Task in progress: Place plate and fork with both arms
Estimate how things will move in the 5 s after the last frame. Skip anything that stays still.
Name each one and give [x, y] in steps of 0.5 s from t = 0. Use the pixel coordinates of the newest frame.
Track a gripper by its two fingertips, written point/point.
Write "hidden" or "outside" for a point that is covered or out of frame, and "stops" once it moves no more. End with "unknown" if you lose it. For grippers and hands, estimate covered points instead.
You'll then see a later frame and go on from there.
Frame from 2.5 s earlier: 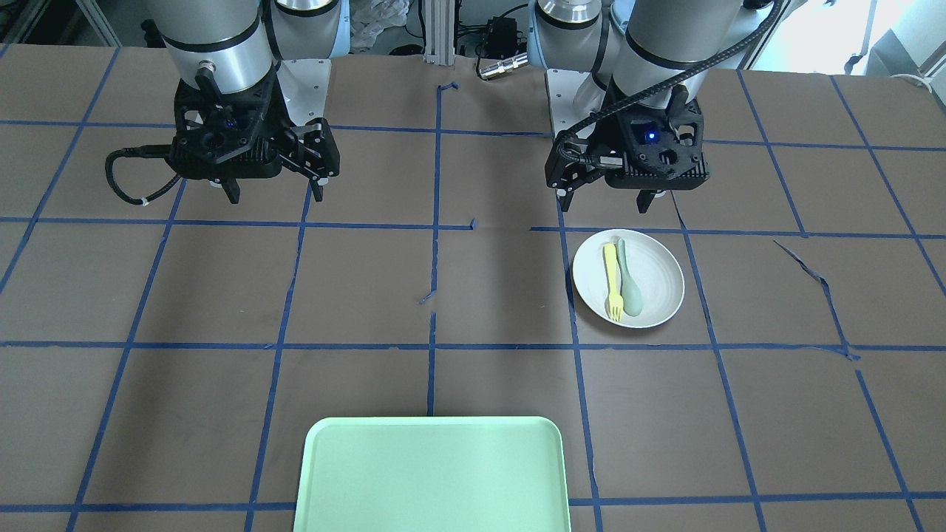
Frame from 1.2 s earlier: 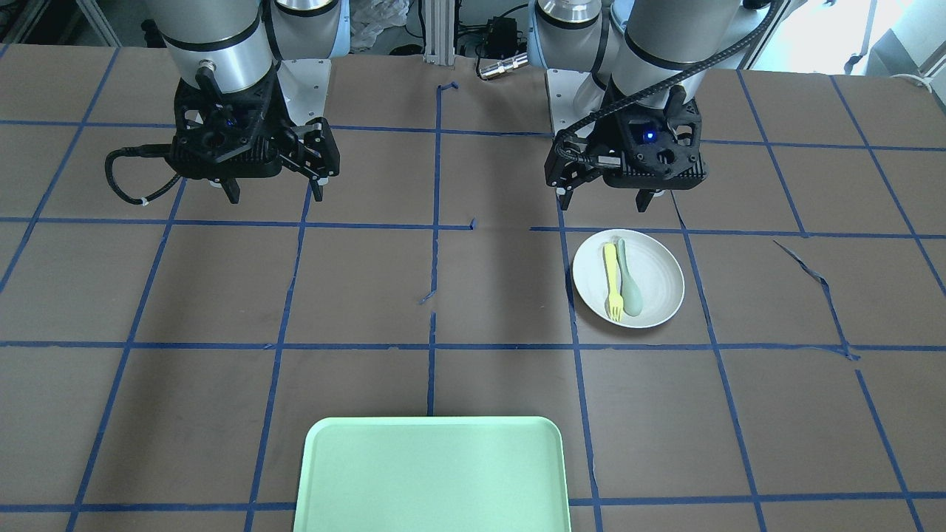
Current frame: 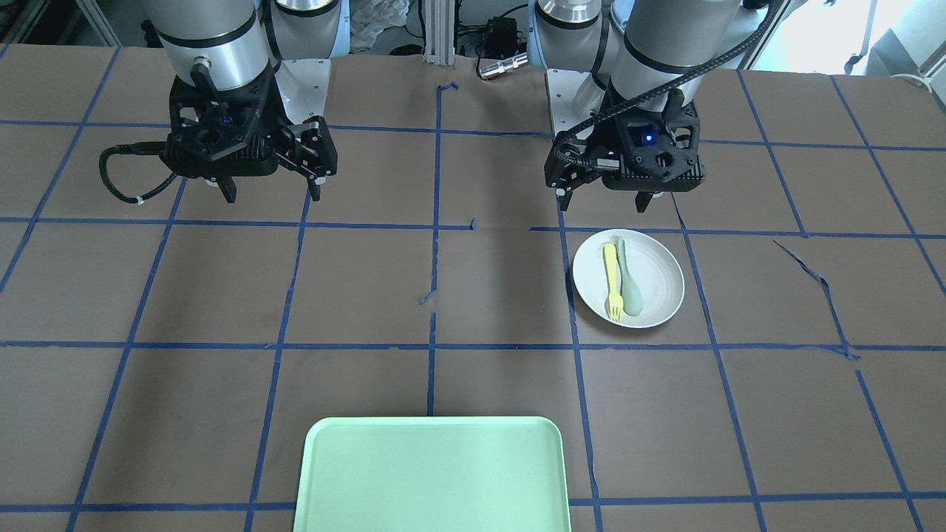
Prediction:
white round plate: [628, 279] [628, 279] [628, 279] [629, 280] [633, 283] [637, 287] [633, 304] [607, 353] [555, 415] [489, 465] [461, 476]
yellow plastic fork: [612, 282] [612, 282] [612, 282] [613, 283] [617, 286] [620, 290] [614, 308] [586, 357] [535, 419] [470, 470] [444, 481]
pale green spoon: [628, 279] [628, 279] [628, 279] [629, 280] [633, 283] [637, 287] [631, 305] [604, 352] [554, 414] [491, 467] [464, 479]
robot's left gripper: [635, 208]/[565, 206] [680, 234]/[617, 236] [710, 268]/[661, 270] [703, 273]/[659, 275] [684, 276]/[664, 277] [685, 284]/[681, 284] [685, 297]/[683, 297] [672, 333]/[670, 333] [621, 410]/[619, 410] [544, 472]/[541, 472] [503, 488]/[500, 488]

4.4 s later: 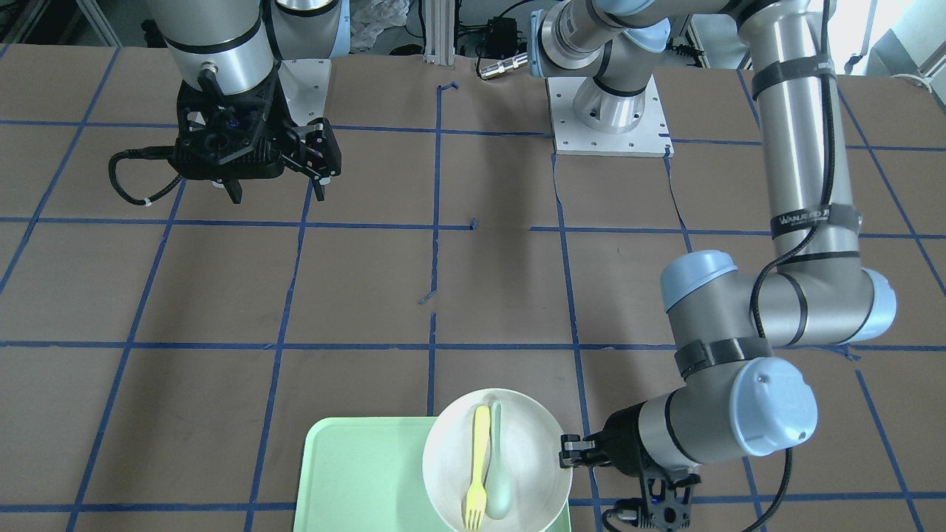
white round plate: [497, 463] [469, 473] [441, 484] stops
yellow plastic fork: [477, 467] [451, 478] [425, 489] stops
pale green spoon: [498, 464] [471, 476] [444, 487] stops
robot's left gripper: [563, 459]/[561, 459] [509, 487]/[506, 486] [499, 491]/[496, 491] [511, 490]/[485, 488] [563, 414]/[508, 410] [635, 306]/[574, 305] [673, 223]/[603, 223] [653, 211]/[582, 208] [645, 211]/[574, 208] stops
robot's right gripper: [320, 197]/[244, 199] [320, 197]/[245, 200] [320, 197]/[245, 200] [320, 197]/[245, 200] [320, 197]/[245, 200] [321, 197]/[245, 200] [321, 197]/[245, 200] [321, 197]/[246, 200] [322, 208]/[246, 210] [349, 289]/[273, 292] [419, 424]/[349, 420]

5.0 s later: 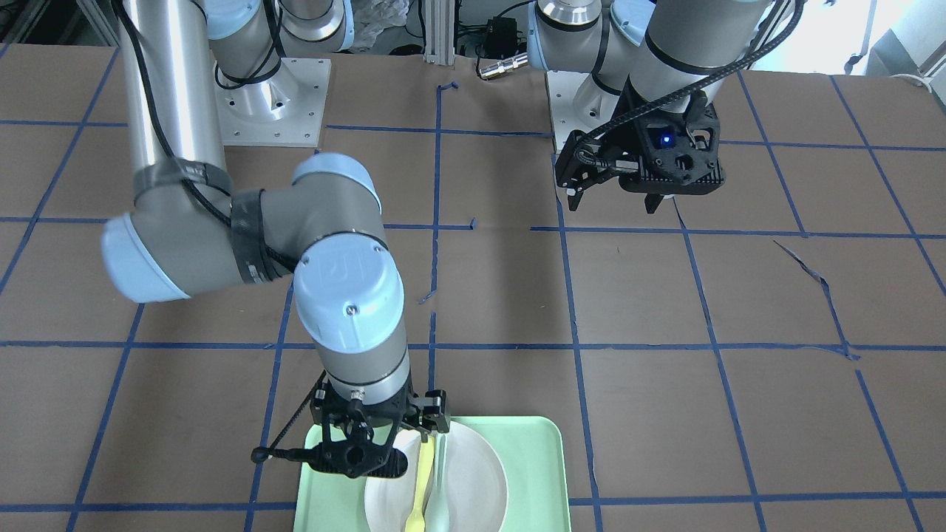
robot's right gripper: [423, 433]/[353, 428] [448, 479]/[390, 467] [451, 474]/[407, 469] [444, 471]/[410, 470] [440, 472]/[416, 470] [440, 472]/[419, 471] [435, 472]/[422, 471] [436, 471]/[421, 471] [436, 471]/[421, 470] [434, 468]/[421, 467] [430, 467]/[423, 466]

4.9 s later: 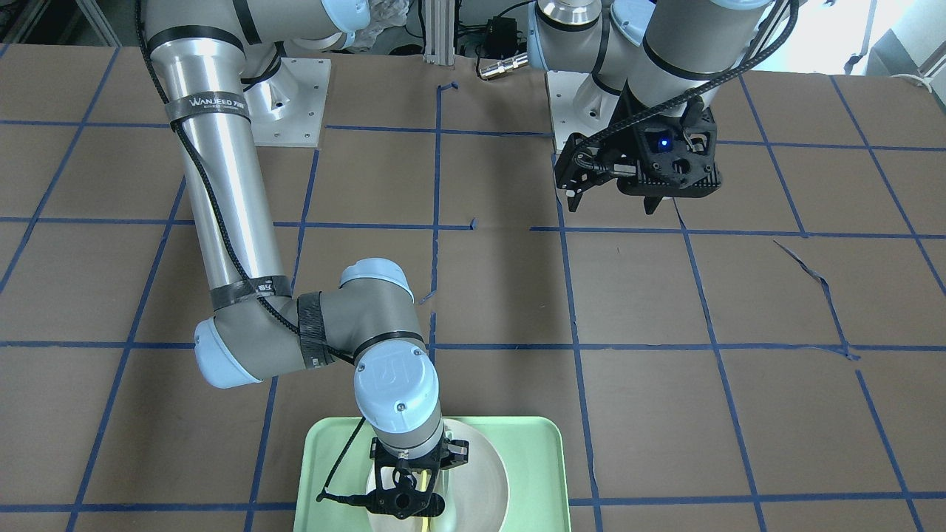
yellow plastic fork: [426, 494] hidden hidden hidden [331, 499] stops
robot's right gripper: [430, 467]/[424, 466] [414, 469]/[407, 469] [351, 479]/[344, 479] [341, 479]/[334, 479] [344, 481]/[338, 481] [347, 478]/[339, 478] [362, 476]/[316, 479] [353, 451]/[286, 458] [308, 339]/[235, 345] [284, 221]/[209, 223] [283, 180]/[207, 182]

